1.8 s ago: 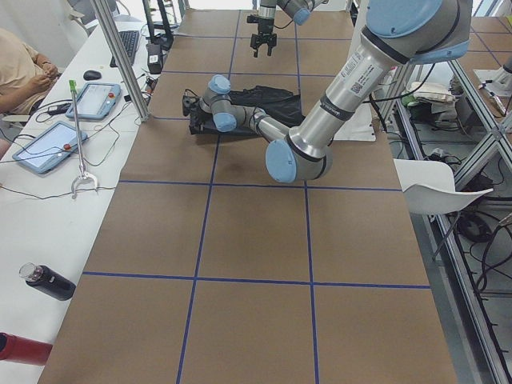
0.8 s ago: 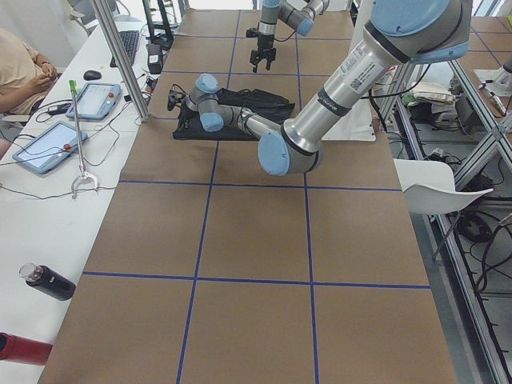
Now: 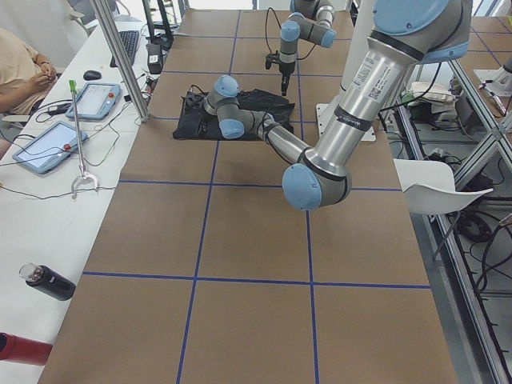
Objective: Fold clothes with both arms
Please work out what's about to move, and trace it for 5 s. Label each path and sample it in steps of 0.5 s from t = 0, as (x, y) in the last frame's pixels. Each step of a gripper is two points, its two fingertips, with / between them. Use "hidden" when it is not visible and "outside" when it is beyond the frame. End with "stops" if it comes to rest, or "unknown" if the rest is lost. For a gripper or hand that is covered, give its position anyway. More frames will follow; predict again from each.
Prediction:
robot's right gripper: (284, 96)/(286, 89) (289, 101)/(287, 93) (290, 107)/(287, 99) (289, 106)/(289, 104) (287, 98)/(287, 98) (296, 94)/(296, 94) (295, 93)/(295, 93) (286, 97)/(291, 89) (283, 99)/(293, 93) (286, 101)/(297, 95) (287, 102)/(297, 96)

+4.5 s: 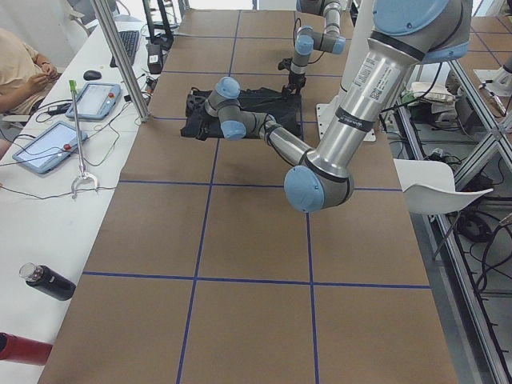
robot's left gripper: (198, 138)/(200, 120) (198, 137)/(200, 119) (198, 137)/(200, 119) (198, 136)/(200, 118) (198, 135)/(200, 117) (198, 135)/(200, 117) (199, 134)/(201, 116) (224, 129)/(221, 110) (272, 132)/(267, 115) (294, 135)/(288, 122) (301, 135)/(296, 125)
robot's right gripper: (286, 101)/(297, 95) (287, 102)/(297, 96) (287, 103)/(297, 97) (288, 104)/(296, 99) (287, 104)/(295, 99) (285, 103)/(291, 99) (287, 100)/(288, 100) (288, 98)/(289, 97) stops

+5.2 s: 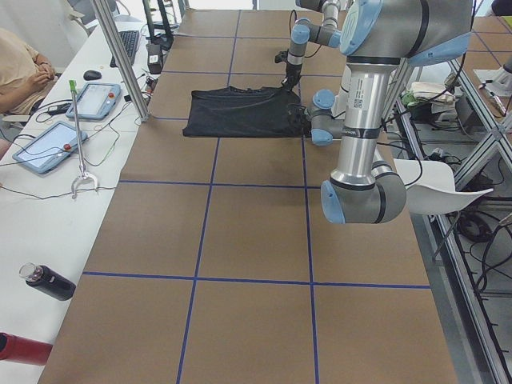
black T-shirt: (243, 114) (243, 114) (243, 114) (244, 112) (245, 110) (246, 108) (236, 109) (228, 110) (225, 110) stops
robot's left gripper: (302, 134)/(298, 125) (302, 133)/(299, 127) (299, 129)/(299, 129) (300, 122)/(300, 121) (304, 110)/(304, 110) (290, 92)/(290, 92) (244, 94)/(244, 93) (215, 105)/(215, 105) (188, 120)/(187, 111) (182, 121)/(180, 101) (183, 138)/(188, 119)
robot's right gripper: (289, 94)/(290, 94) (289, 94)/(290, 94) (289, 94)/(290, 94) (289, 94)/(289, 94) (292, 86)/(292, 86) (282, 74)/(282, 74) (249, 70)/(249, 70) (225, 77)/(226, 77) (198, 85)/(203, 83) (188, 74)/(201, 70) (202, 50)/(210, 45)

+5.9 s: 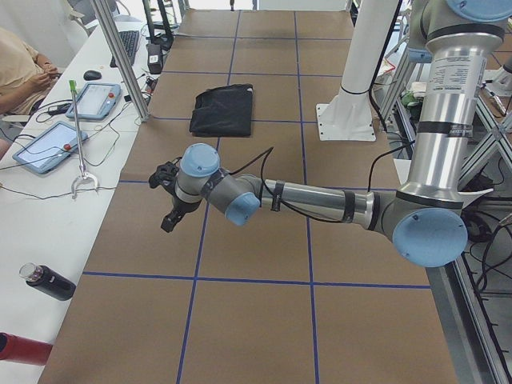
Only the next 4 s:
robot's left gripper: (171, 227)/(189, 208) (186, 248)/(205, 226) (188, 243)/(207, 222) (185, 237)/(205, 216) (182, 233)/(203, 212) (182, 231)/(203, 211) (183, 230)/(204, 210) (183, 229)/(204, 209) (183, 221)/(205, 202)
robot's right gripper: (234, 11)/(235, 5) (239, 5)/outside (239, 4)/outside (245, 6)/outside (245, 7)/(244, 1) stops

